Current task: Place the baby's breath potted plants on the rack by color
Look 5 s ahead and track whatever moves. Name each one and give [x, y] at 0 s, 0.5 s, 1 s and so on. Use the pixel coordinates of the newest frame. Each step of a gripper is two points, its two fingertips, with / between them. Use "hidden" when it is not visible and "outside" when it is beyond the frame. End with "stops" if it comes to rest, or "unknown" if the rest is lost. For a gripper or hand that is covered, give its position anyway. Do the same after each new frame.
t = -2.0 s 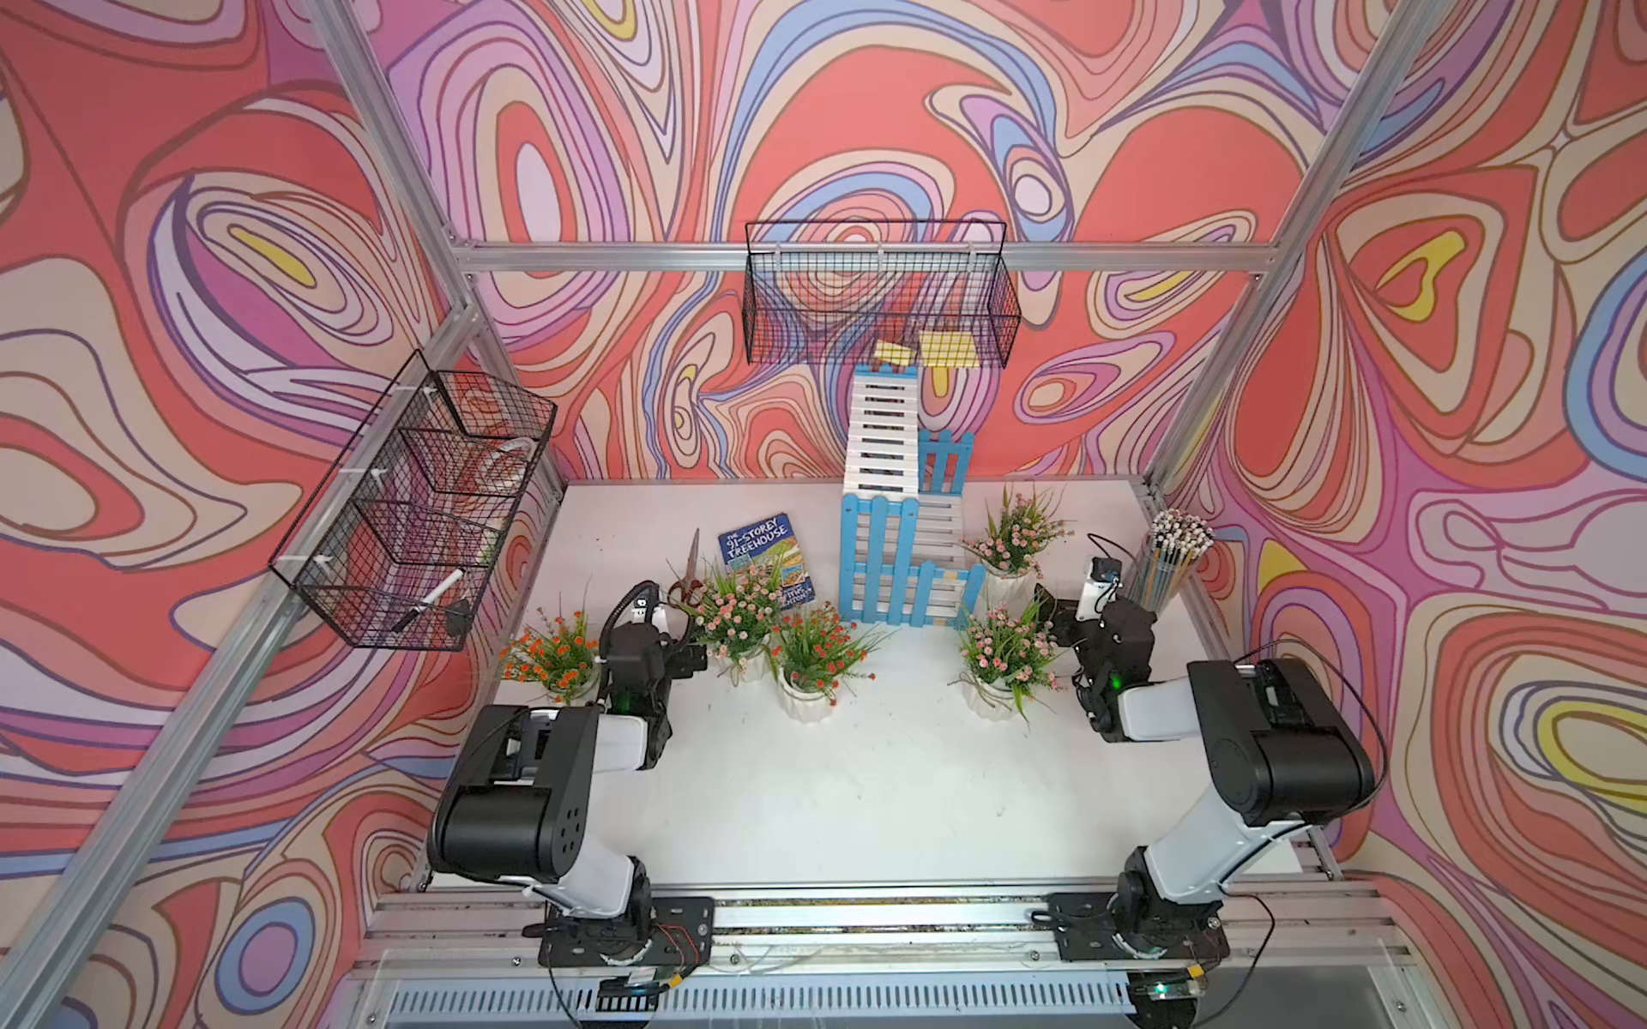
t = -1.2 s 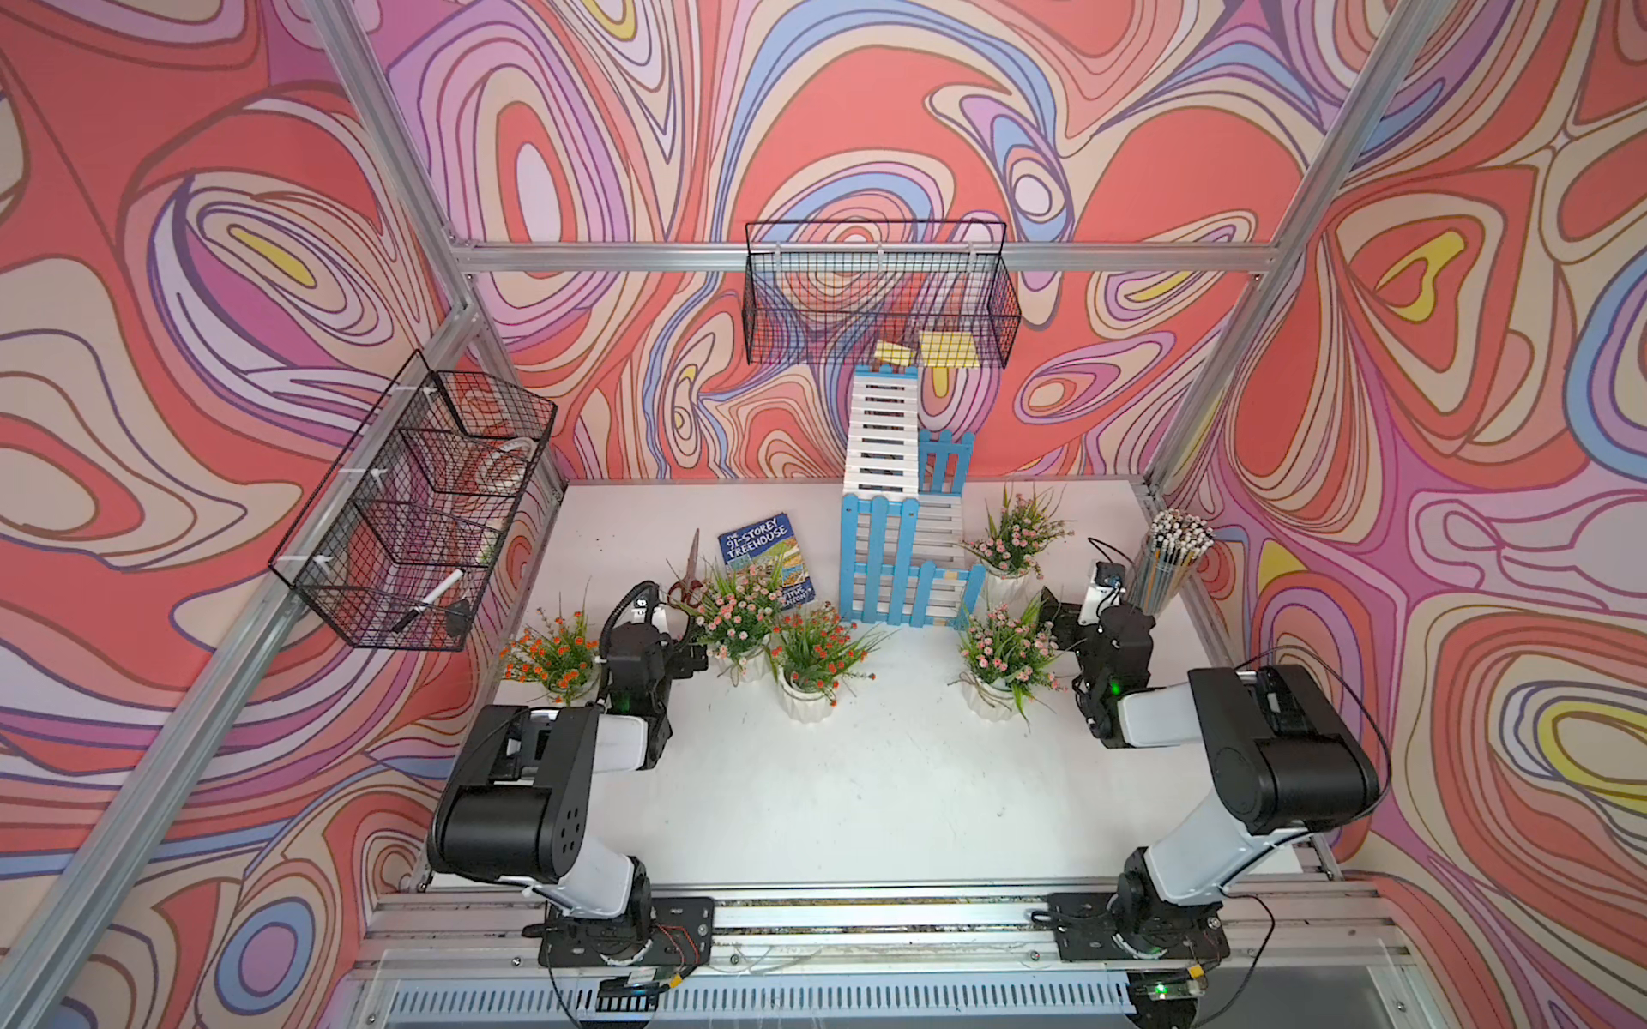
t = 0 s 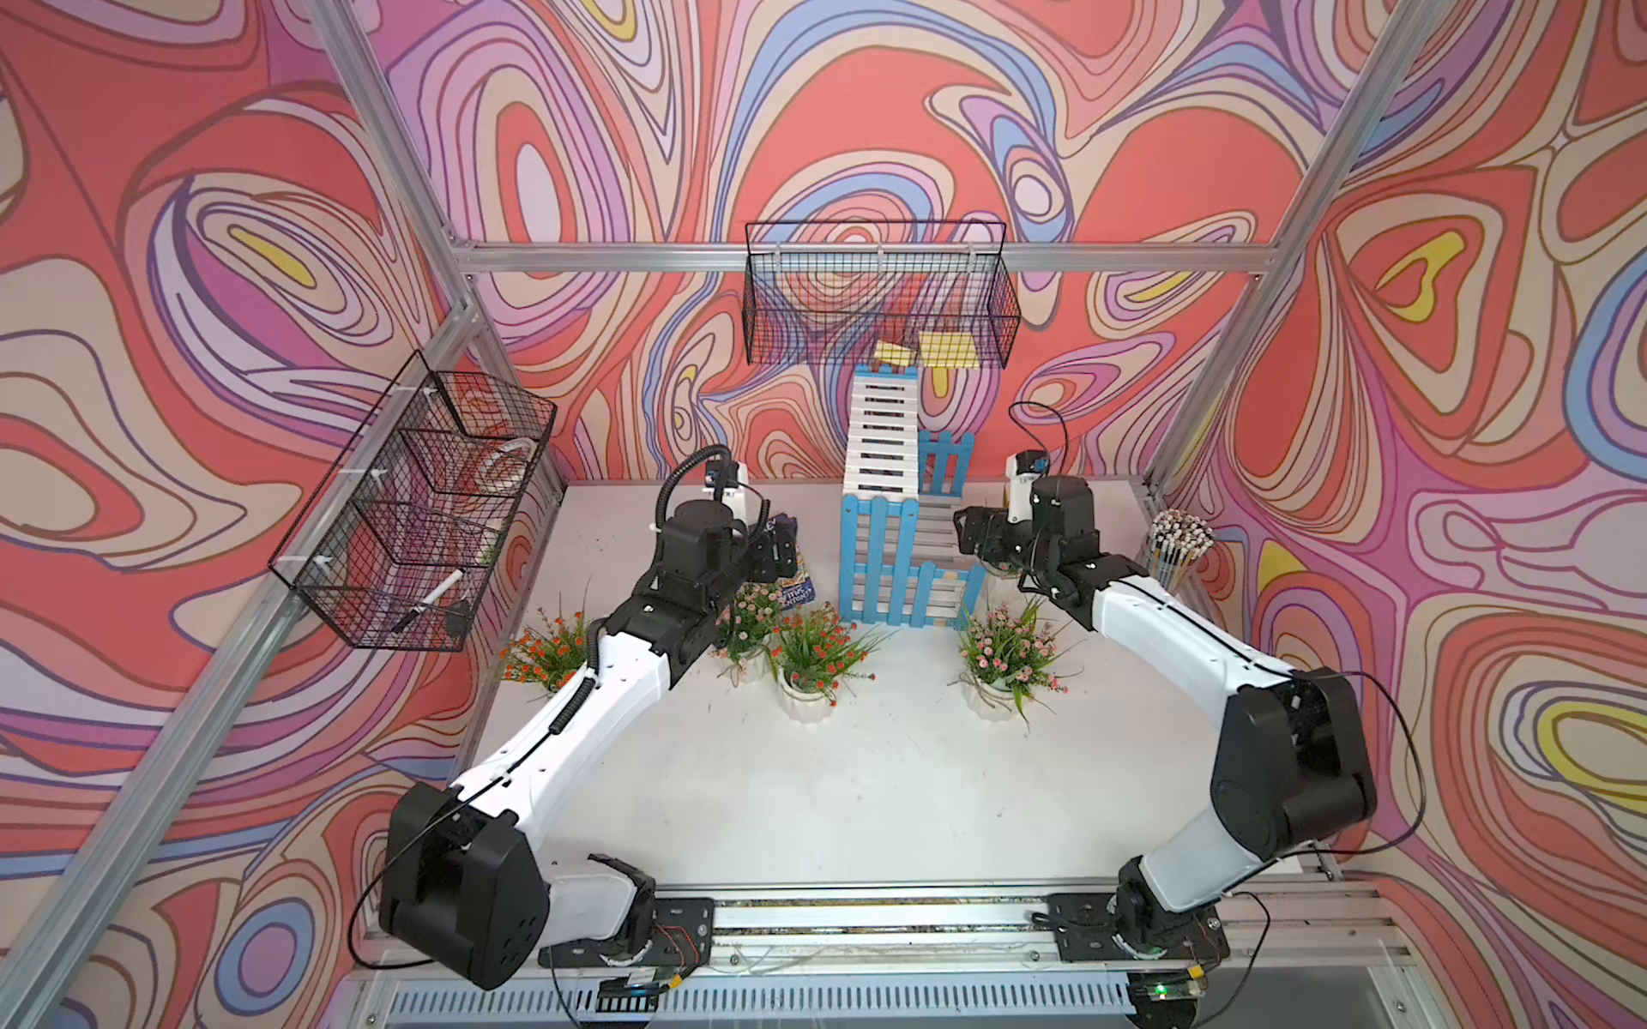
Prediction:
blue and white slatted rack: [903, 504] [903, 504] [901, 504] [883, 507] [870, 507] [867, 507] [867, 507] [867, 507] [873, 510] [885, 517] [890, 522]
robot's left gripper: [733, 520]/[794, 522] [793, 539]/[849, 544] [802, 522]/[857, 525] [765, 511]/[821, 509] [735, 505]/[790, 499] stops
robot's right gripper: [955, 516]/[1006, 518] [916, 505]/[956, 513] [900, 520]/[934, 527] [867, 536]/[901, 539] [801, 565]/[837, 557] [835, 564]/[882, 544] [859, 582]/[905, 561] [853, 594]/[887, 576] [839, 609]/[869, 591] [821, 632]/[852, 612] [808, 636]/[841, 617]

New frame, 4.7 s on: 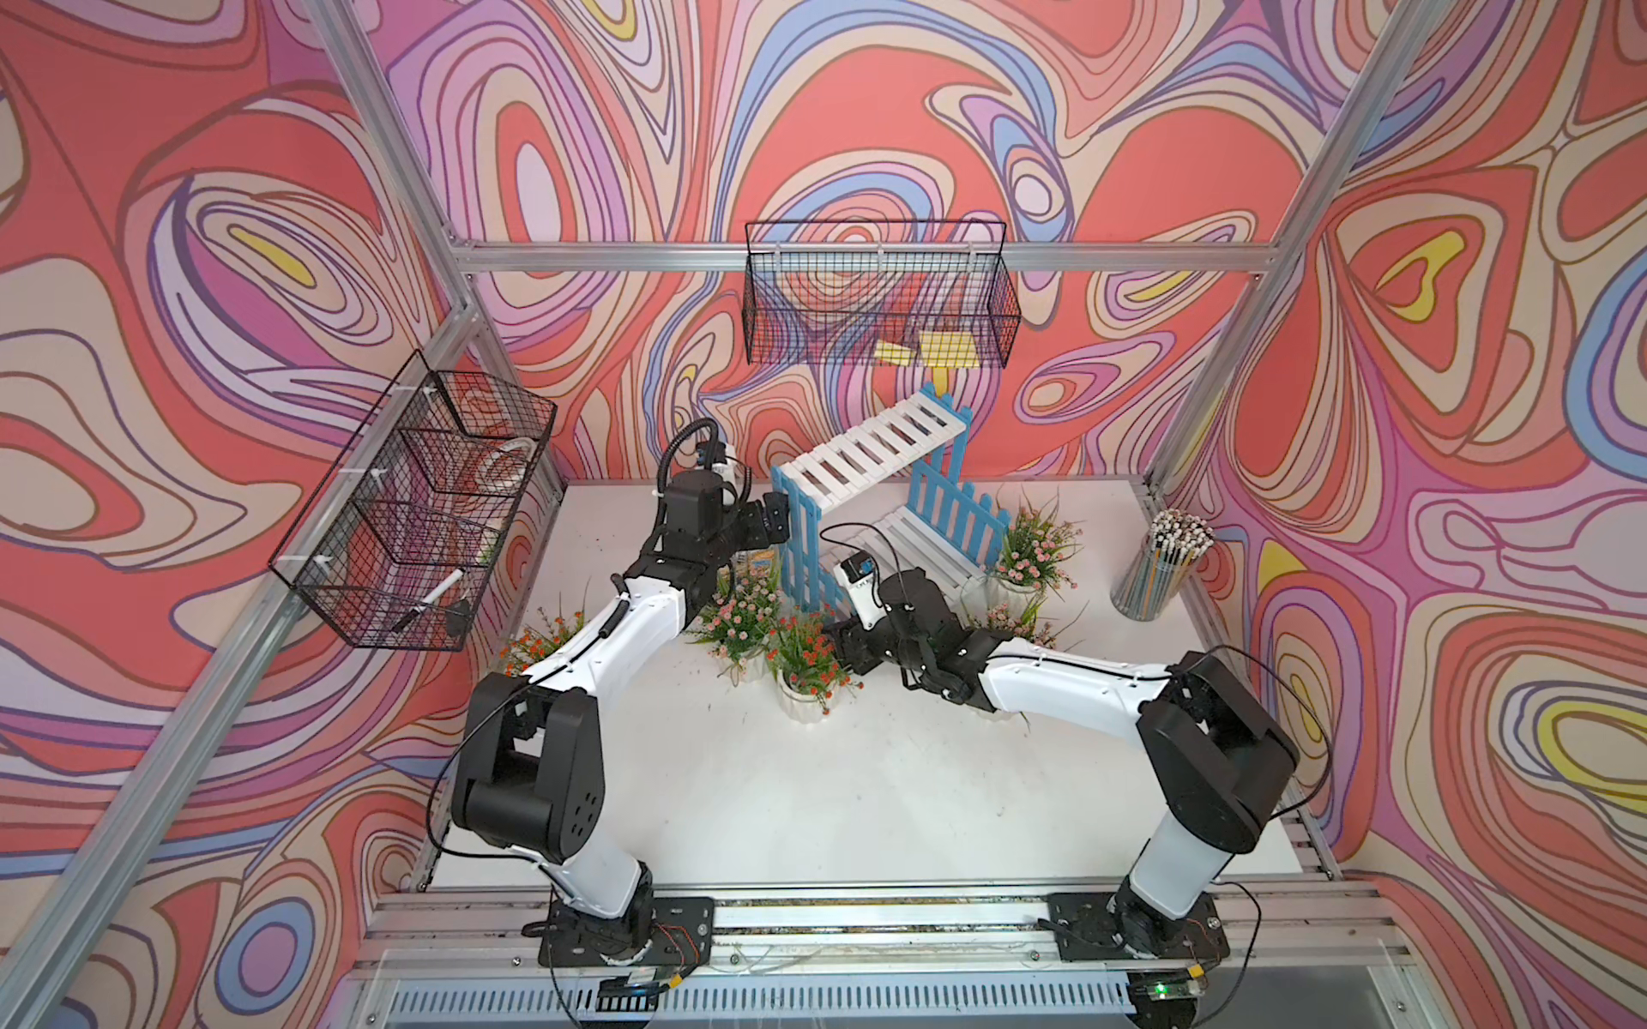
robot's right gripper: [816, 634]/[849, 615] [805, 637]/[838, 618] [812, 627]/[860, 599] [955, 524]/[1012, 525] [1027, 471]/[1075, 489] [995, 437]/[1029, 455] [977, 440]/[1004, 460] [963, 472]/[983, 494] [965, 472]/[986, 491] [950, 478]/[976, 492] [942, 507]/[976, 515]

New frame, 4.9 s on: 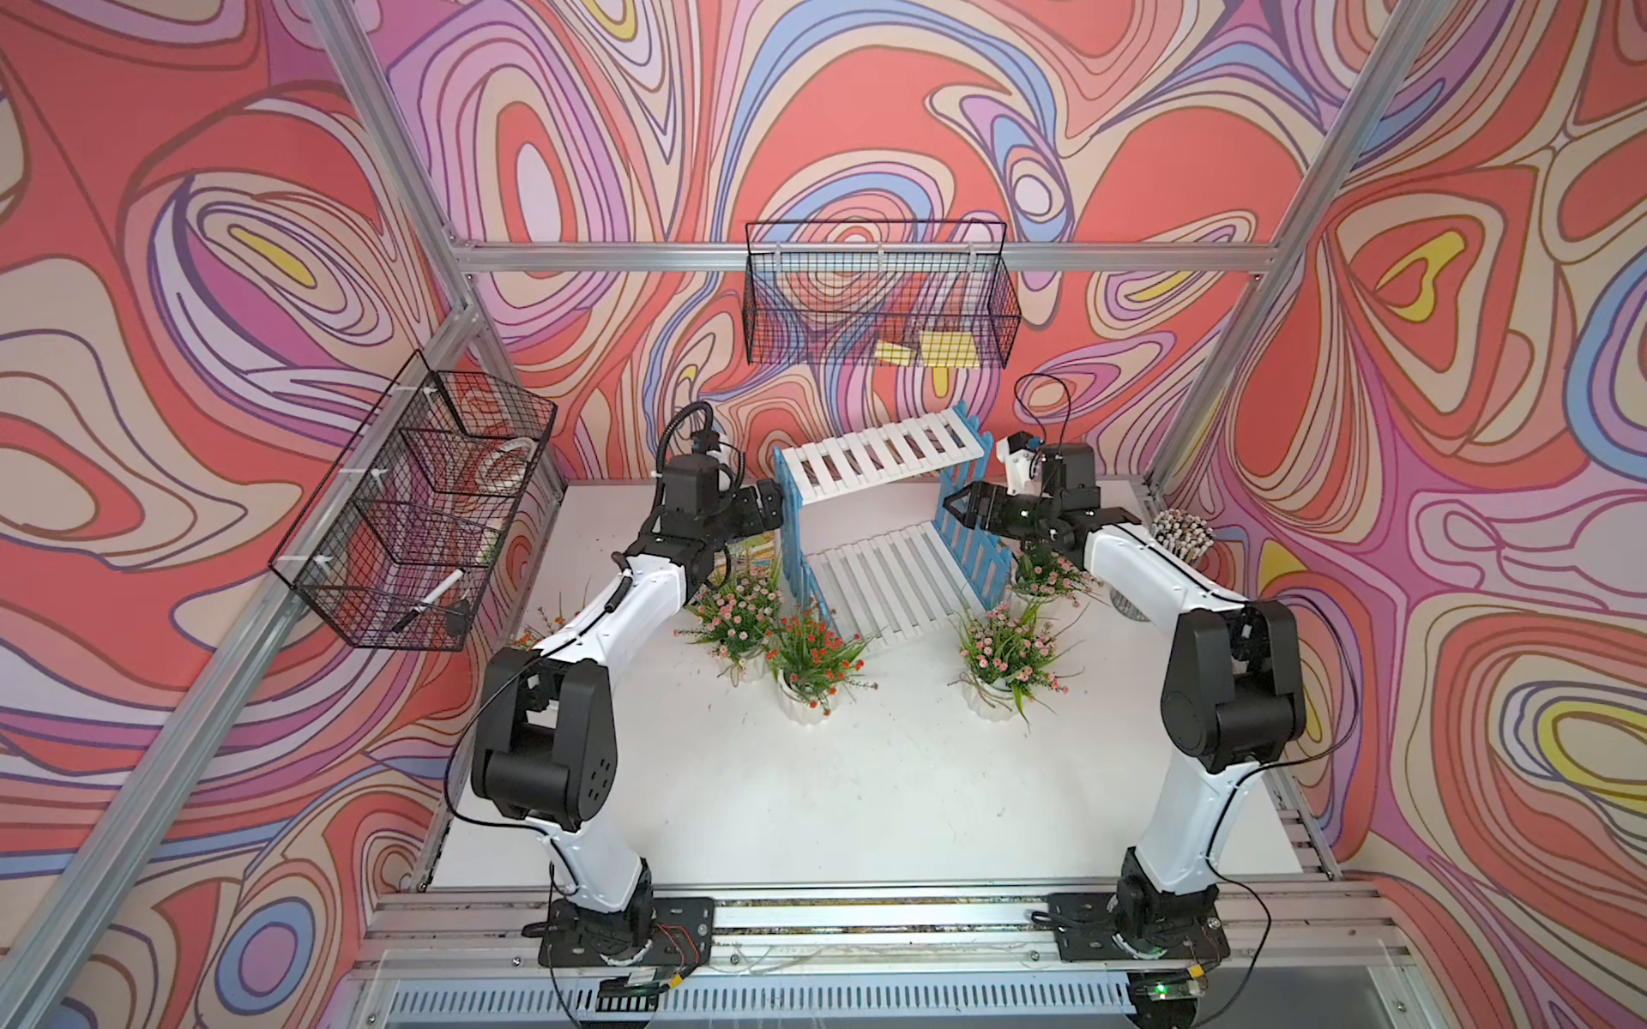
robot's left gripper: [731, 500]/[783, 490] [728, 499]/[779, 489] [725, 499]/[776, 489] [724, 500]/[774, 489] [746, 511]/[795, 503] [748, 522]/[796, 514] [773, 527]/[817, 526] [800, 519]/[842, 524] [810, 529]/[851, 537] [768, 520]/[821, 526] [741, 570]/[797, 571]
robot's right gripper: [943, 503]/[976, 512] [943, 528]/[980, 535] [942, 545]/[982, 552] [931, 576]/[975, 577] [929, 581]/[976, 577] [939, 573]/[988, 567] [937, 571]/[984, 563] [942, 578]/[989, 567] [942, 588]/[989, 576] [927, 605]/[971, 587] [871, 713]/[914, 688]

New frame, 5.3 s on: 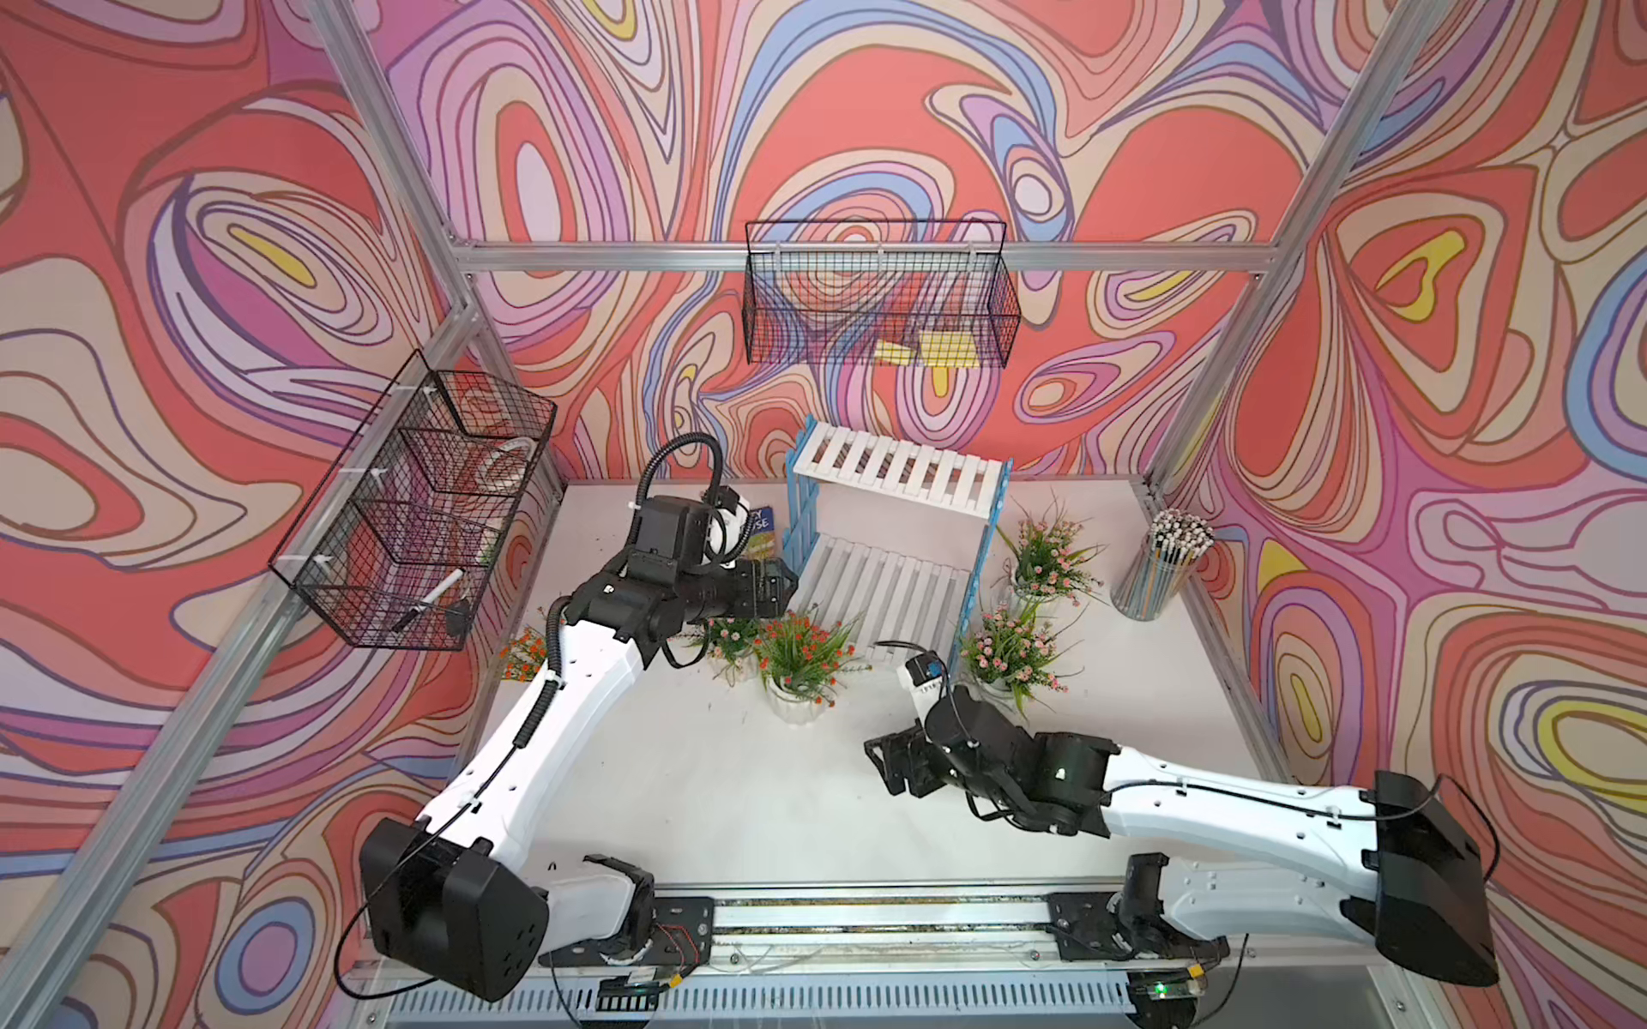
pink flower potted plant: [1004, 661] [1004, 661] [1004, 661] [1005, 659] [1007, 652] [1010, 641] [1011, 630] [1018, 628] [1024, 630] [1006, 625] [938, 619]
robot's left gripper: [741, 583]/[796, 583] [753, 600]/[805, 596] [779, 597]/[827, 594] stops
robot's right gripper: [867, 747]/[917, 725] [932, 727]/[1002, 735] [970, 698]/[1037, 706] [965, 675]/[1031, 678] [967, 667]/[1030, 676] [969, 653]/[1031, 663] [972, 637]/[1028, 647] [983, 639]/[1038, 650] [995, 652]/[1052, 661] [978, 651]/[1038, 652] [912, 650]/[972, 635]

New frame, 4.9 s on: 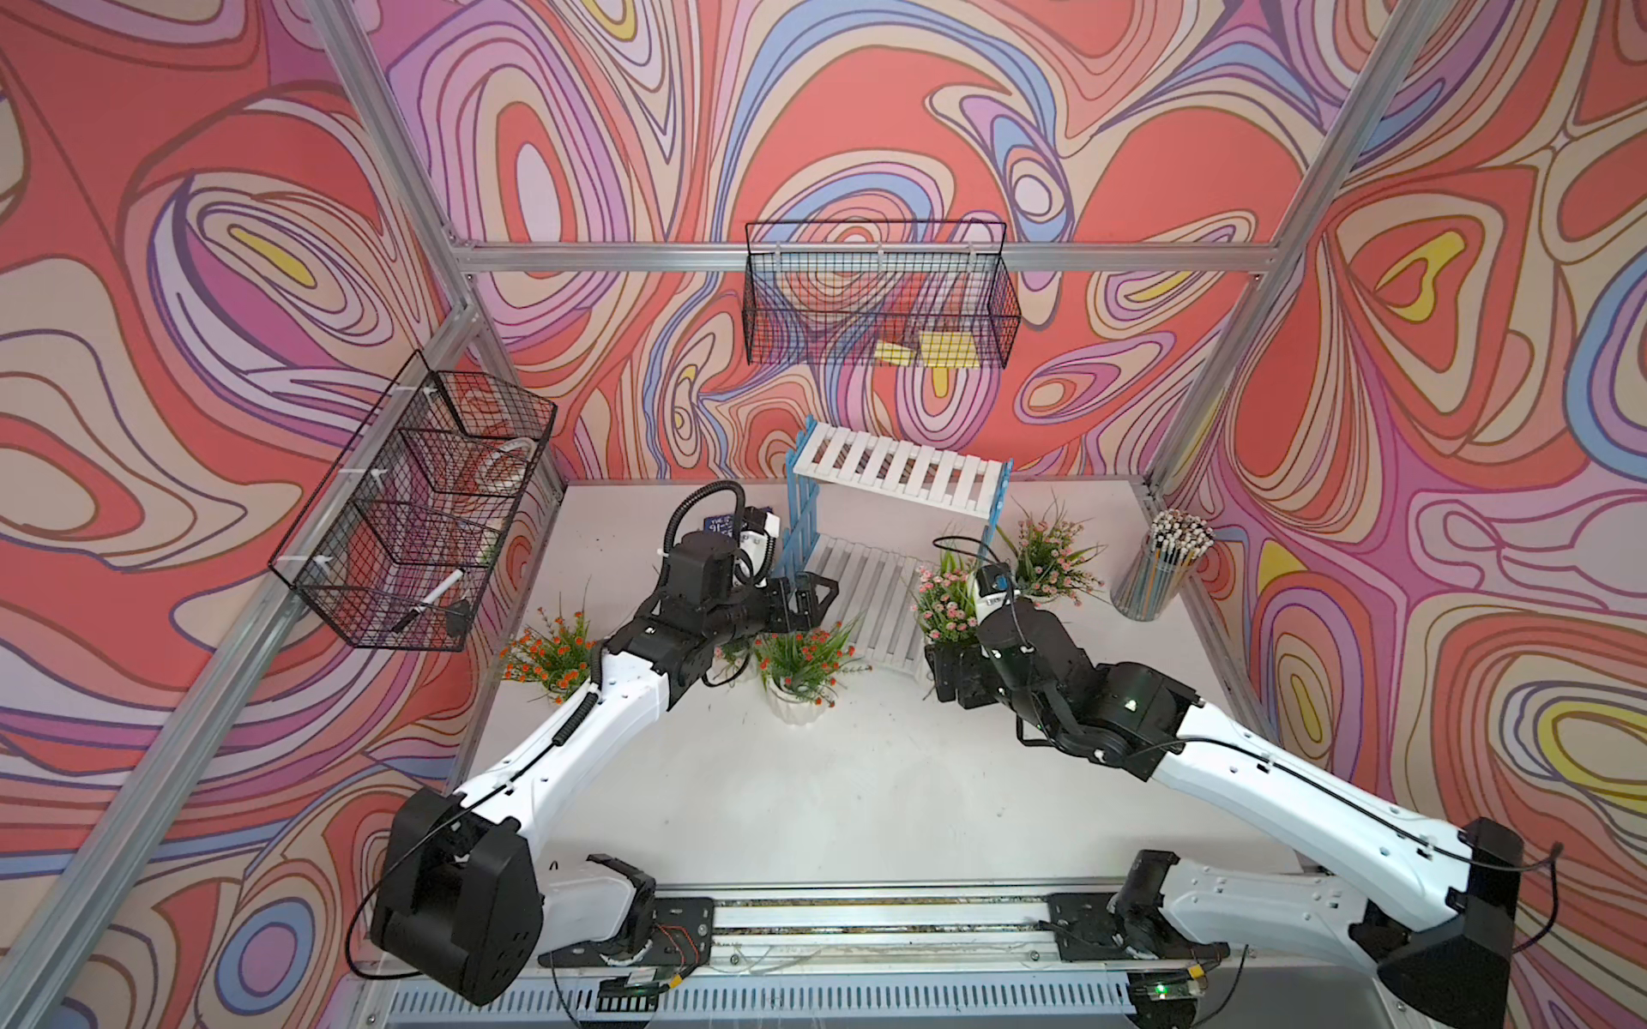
pink flower potted plant: [955, 623] [872, 605] [875, 566] [850, 544] [831, 540] stops
robot's left gripper: [791, 588]/[837, 588] [767, 580]/[818, 579] [749, 582]/[803, 580] [745, 579]/[799, 578] [744, 582]/[798, 580] [744, 582]/[798, 580] [742, 583]/[797, 581] [795, 592]/[849, 604] [866, 663]/[917, 699] [880, 646]/[927, 681] [837, 613]/[882, 643]
robot's right gripper: [929, 650]/[989, 638] [855, 633]/[913, 616] [856, 581]/[911, 571] [823, 562]/[872, 551] [807, 559]/[855, 547] [803, 563]/[857, 548] [821, 562]/[877, 545] [905, 555]/[967, 540] [984, 554]/[1054, 552] [987, 567]/[1057, 565] [983, 573]/[1051, 571]

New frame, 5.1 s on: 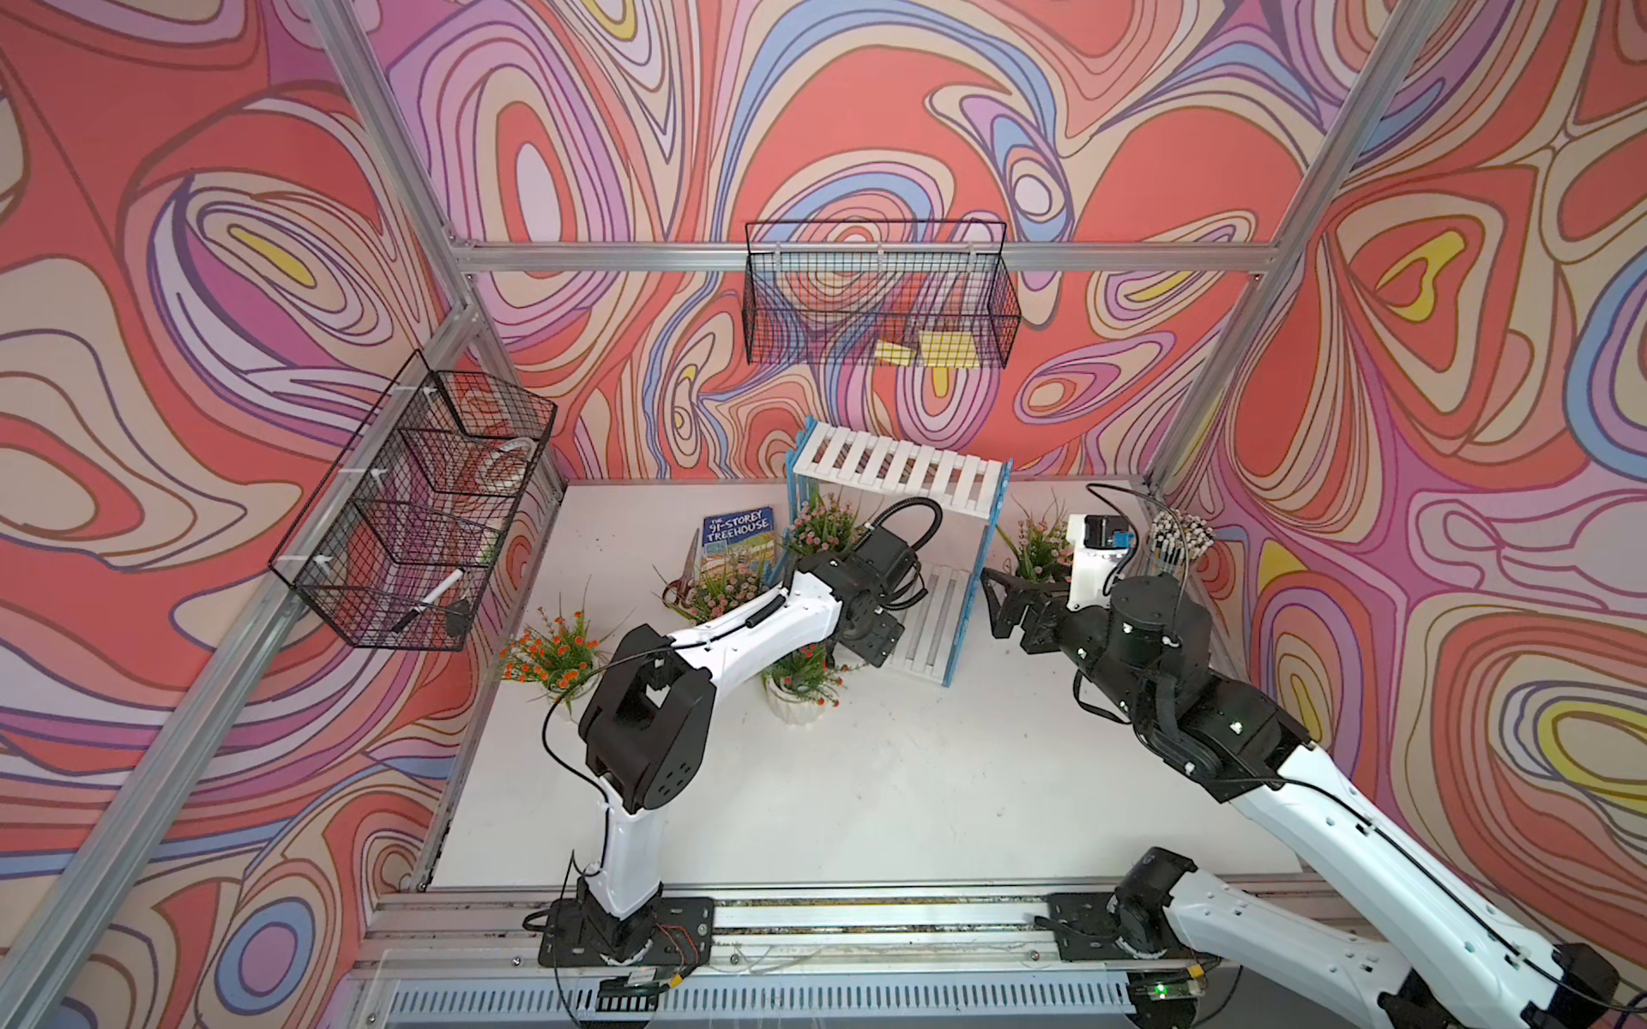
pink flower potted plant: [1040, 563] [1040, 563] [1040, 563] [1040, 563] [1040, 563] [1040, 563] [1040, 563] [1040, 563] [1038, 570] [1035, 586] [1039, 622]
red flower potted plant: [800, 671] [785, 689] [773, 703] [766, 713] [759, 723] [761, 721] [751, 700] stops
robot's left gripper: [835, 616]/[879, 645] [811, 653]/[851, 681] [787, 671]/[829, 699] [794, 677]/[835, 704] [791, 684]/[833, 712] [840, 612]/[890, 644] [942, 665]/[988, 718] [986, 694]/[1030, 751] [992, 701]/[1037, 757] [987, 706]/[1032, 761] [977, 711]/[1022, 763]
robot's right gripper: [985, 572]/[1053, 569] [990, 568]/[1059, 564] [990, 566]/[1058, 562] [982, 567]/[1051, 562] [980, 568]/[1050, 561] [1013, 553]/[1086, 556] [1080, 485]/[1137, 518] [1046, 456]/[1089, 486] [1017, 501]/[1054, 529] [1007, 543]/[1052, 564] [1008, 586]/[1059, 603]

